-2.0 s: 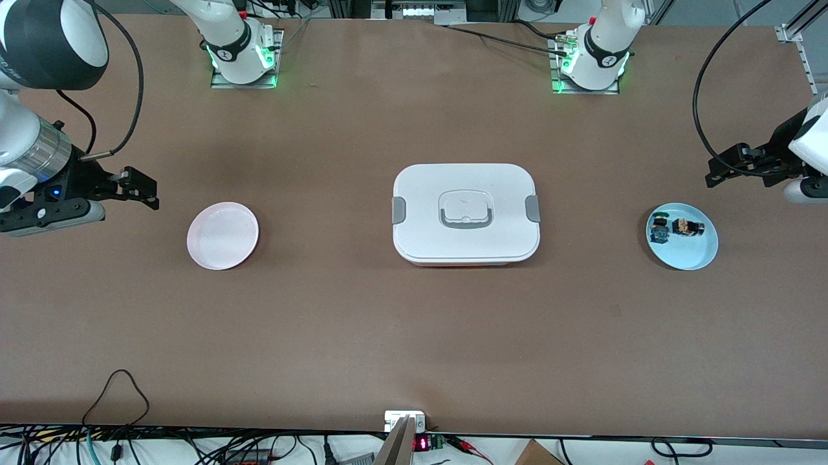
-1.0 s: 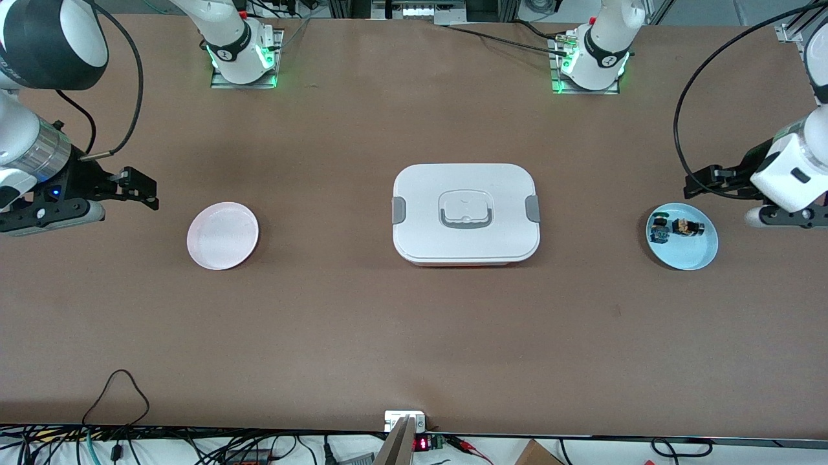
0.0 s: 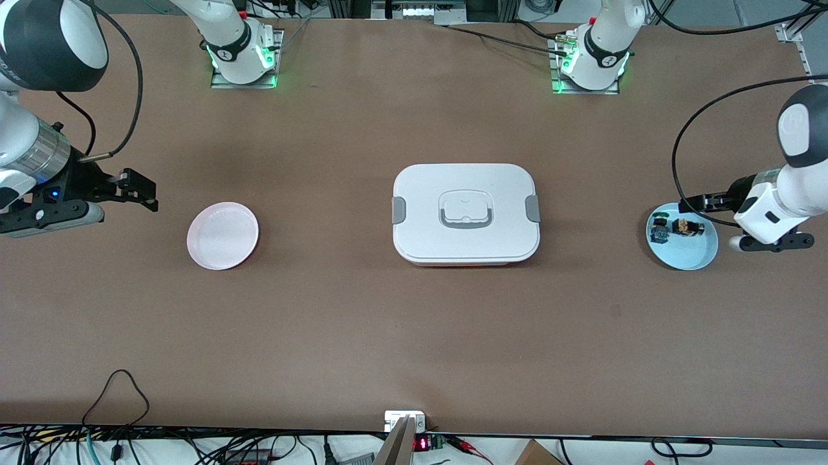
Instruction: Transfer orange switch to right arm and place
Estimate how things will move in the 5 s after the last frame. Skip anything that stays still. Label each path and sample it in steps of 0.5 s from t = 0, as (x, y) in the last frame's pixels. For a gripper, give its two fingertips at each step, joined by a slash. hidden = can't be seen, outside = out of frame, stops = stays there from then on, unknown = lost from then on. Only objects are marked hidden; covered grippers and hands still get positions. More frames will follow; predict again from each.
robot's left gripper: (681, 208)/(722, 206) (677, 217)/(715, 217) (685, 223)/(720, 224) (681, 229)/(715, 229) (675, 232)/(708, 233) (673, 231)/(706, 233) stops
robot's right gripper: (105, 217)/(154, 207) (105, 217)/(154, 207) (105, 217)/(154, 207) (105, 217)/(154, 207) (105, 217)/(154, 207) (106, 217)/(154, 207) (110, 217)/(159, 207) (108, 219)/(157, 209) (111, 223)/(159, 213) (128, 232)/(173, 222) (126, 226)/(171, 216)

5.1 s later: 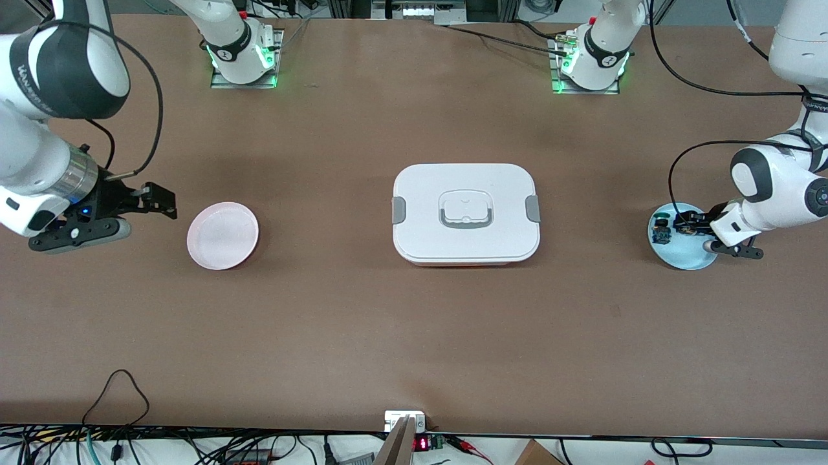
orange and black switch: (690, 223) (694, 221) (711, 215) (705, 220) (662, 213) (607, 198) (551, 182) (513, 171) (503, 167) (492, 163) (484, 162)
robot's left gripper: (675, 225)/(703, 230) (681, 224)/(705, 228) (700, 220)/(729, 225) (690, 222)/(720, 230) (646, 204)/(662, 230) (584, 180)/(587, 216) (527, 161)/(522, 196) (498, 149)/(490, 183) (485, 139)/(475, 173) stops
robot's right gripper: (127, 224)/(173, 214) (131, 190)/(178, 177) (142, 176)/(184, 167) (188, 173)/(219, 164) (261, 163)/(269, 151) (358, 148)/(351, 143) (432, 141)/(430, 142) (471, 146)/(473, 148) (487, 151)/(491, 153) (494, 154)/(497, 155) (495, 155)/(497, 156)

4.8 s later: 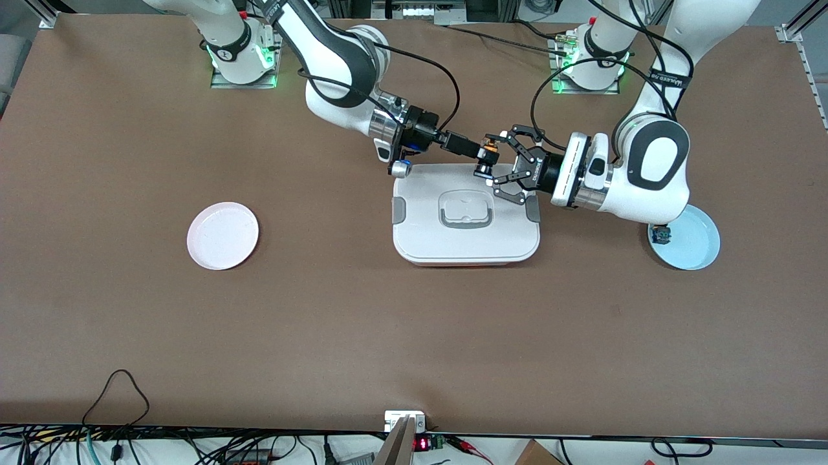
orange and black switch: (485, 160) (480, 165) (445, 180) (359, 190) (239, 173) (197, 175) (169, 180) (202, 210) (223, 225) (226, 230) (226, 231)
robot's left gripper: (484, 139)/(474, 172) (489, 136)/(477, 182) (510, 143)/(500, 190) (564, 150)/(555, 195) (611, 147)/(601, 187) (660, 150)/(665, 188) (684, 166)/(717, 185) (674, 181)/(720, 186) (686, 176)/(734, 177) (682, 170)/(729, 171) (697, 162)/(746, 162)
robot's right gripper: (495, 155)/(497, 155) (487, 163)/(490, 164) (454, 191)/(457, 192) (364, 193)/(367, 193) (239, 175)/(248, 172) (148, 170)/(167, 167) (164, 185)/(183, 183) (196, 214)/(213, 212) (217, 231)/(232, 229) (217, 235)/(239, 233) (186, 219)/(222, 215)

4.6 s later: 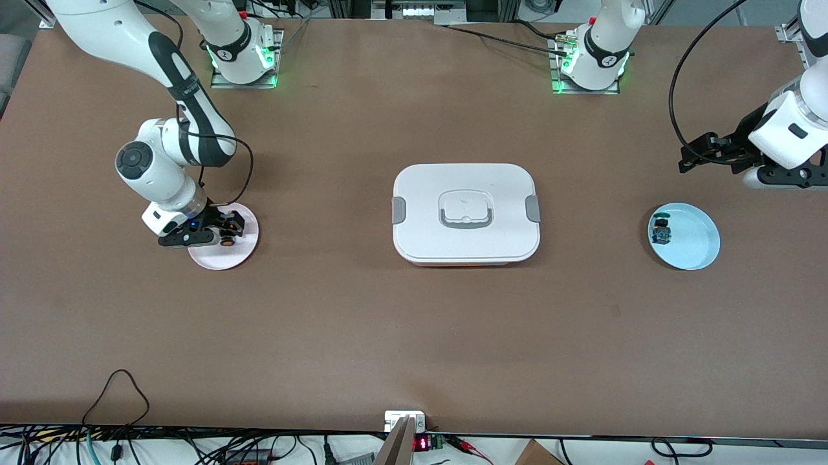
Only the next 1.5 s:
robot's left gripper: (682, 169)/(730, 170) (697, 162)/(747, 162) (700, 162)/(751, 162) (704, 161)/(755, 162)
robot's right gripper: (213, 235)/(239, 233) (176, 209)/(213, 204) (114, 148)/(161, 141) (104, 156)/(152, 150)

